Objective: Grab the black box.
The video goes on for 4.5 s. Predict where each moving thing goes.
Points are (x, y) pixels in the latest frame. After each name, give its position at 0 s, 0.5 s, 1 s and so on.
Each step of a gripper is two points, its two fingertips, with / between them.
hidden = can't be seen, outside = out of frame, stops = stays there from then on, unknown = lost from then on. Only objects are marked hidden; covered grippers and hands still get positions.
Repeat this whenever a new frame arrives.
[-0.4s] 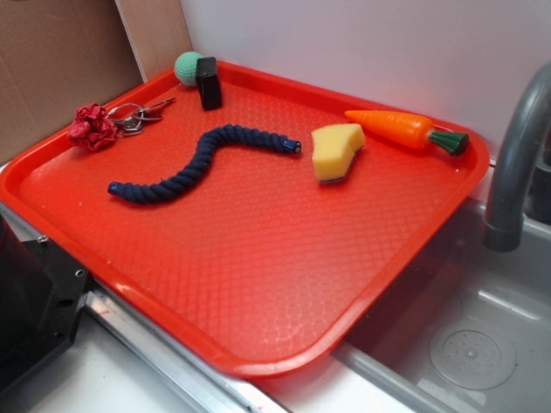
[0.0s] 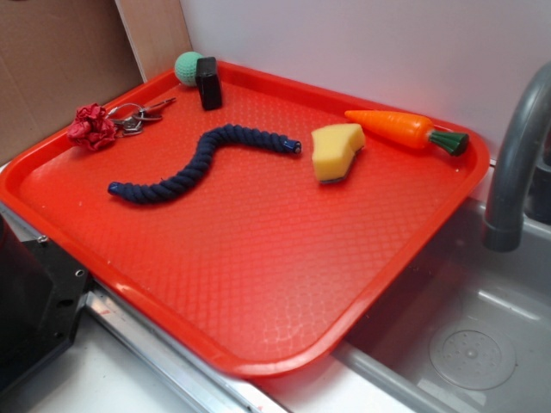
black box: (208, 83) (208, 83) (208, 83) (208, 83) (208, 83) (208, 83) (207, 83) (204, 83) (188, 87) (178, 38)
robot's right gripper: outside outside (101, 16)/(162, 5) (100, 17)/(161, 6) (165, 57)/(223, 61) (160, 86)/(217, 92) (187, 79)/(239, 83) (180, 84)/(231, 87) (176, 98)/(211, 99) (184, 46)/(218, 47)

